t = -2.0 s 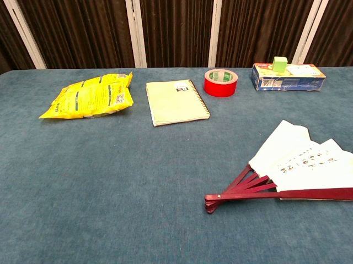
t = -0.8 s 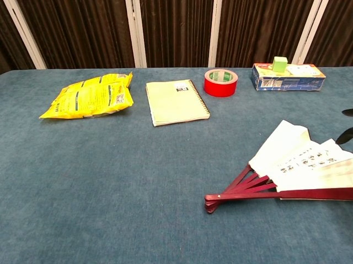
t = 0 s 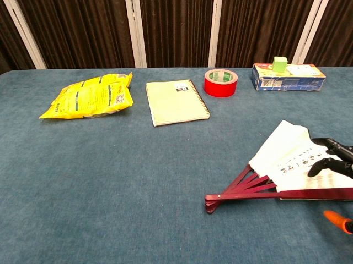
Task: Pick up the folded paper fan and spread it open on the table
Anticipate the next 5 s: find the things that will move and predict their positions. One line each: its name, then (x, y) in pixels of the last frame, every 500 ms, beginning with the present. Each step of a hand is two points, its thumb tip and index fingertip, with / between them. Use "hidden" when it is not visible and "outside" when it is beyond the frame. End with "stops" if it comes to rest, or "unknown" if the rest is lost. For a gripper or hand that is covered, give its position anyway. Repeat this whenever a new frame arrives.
white paper fan with red ribs: (295, 169) (295, 169) (295, 169) (295, 169) (292, 168) (291, 166) (288, 148) (286, 123) (250, 93) (214, 64) (163, 36)
right robot hand: (324, 213)/(309, 175) (314, 212)/(302, 181) (309, 210)/(301, 186) (305, 205)/(301, 187) (305, 197)/(308, 185) (307, 191)/(310, 181) (304, 161)/(308, 152) (292, 113)/(313, 107) (268, 75)/(285, 67) (226, 42)/(240, 28) (178, 7)/(194, 4)

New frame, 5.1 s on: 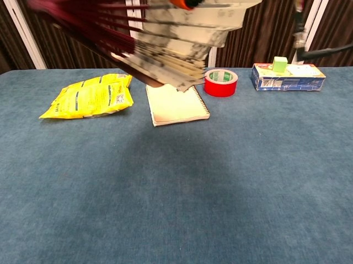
white paper fan with red ribs: (152, 30) (131, 42) (119, 43) (112, 45) (105, 47) (119, 47) (144, 41) (147, 34) (165, 44) (176, 69) (206, 107)
left robot hand: outside (0, 122)/(3, 57) (45, 117)/(45, 56) (83, 118)/(82, 68) (100, 112)/(94, 80) (89, 93)/(82, 79) (61, 73)/(54, 58) (45, 53)/(34, 37) (44, 52)/(33, 39) (46, 59)/(42, 36) (44, 66)/(53, 3)
right robot hand: (168, 0)/(185, 0) (149, 10)/(164, 0) (139, 9)/(155, 0) (133, 7)/(148, 0) (126, 7)/(141, 0) (149, 5)/(164, 0) (200, 0)/(211, 0) (224, 5)/(233, 1) (236, 29)/(243, 8) (252, 59)/(256, 40) (283, 87)/(284, 76)

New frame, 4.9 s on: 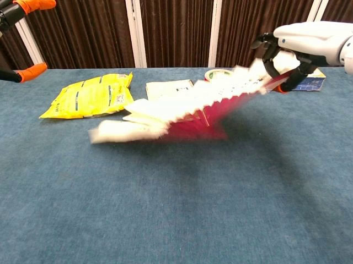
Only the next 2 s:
white paper fan with red ribs: (201, 107) (226, 106) (251, 100) (247, 111) (240, 132)
left robot hand: (46, 66)/(55, 3) (35, 68)/(42, 3) outside outside outside
right robot hand: (276, 88)/(277, 77) (310, 84)/(310, 74) (339, 87)/(341, 70) (340, 78)/(343, 59) outside

